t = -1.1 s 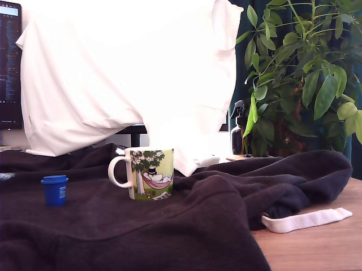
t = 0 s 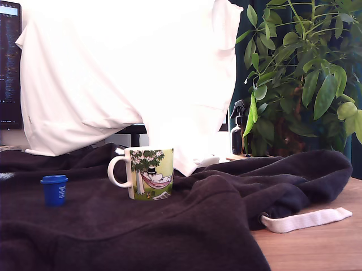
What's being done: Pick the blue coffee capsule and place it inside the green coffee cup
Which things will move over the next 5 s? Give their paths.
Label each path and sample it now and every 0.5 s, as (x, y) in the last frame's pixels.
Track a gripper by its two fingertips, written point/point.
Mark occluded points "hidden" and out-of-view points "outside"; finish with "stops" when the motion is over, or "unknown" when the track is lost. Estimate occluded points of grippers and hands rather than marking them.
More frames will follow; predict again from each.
blue coffee capsule: (54, 190) (54, 190) (54, 190) (54, 190) (54, 190) (55, 190) (66, 171) (94, 134) (128, 123) (136, 124) hidden
gripper: outside outside/(6, 121) outside/(28, 149) (28, 187)/(57, 182) (46, 187)/(73, 183) (51, 192)/(71, 190) (58, 186)/(68, 185) (100, 135)/(109, 131) (128, 131)/(136, 127) (145, 121)/(159, 116) (140, 134)/(151, 131)

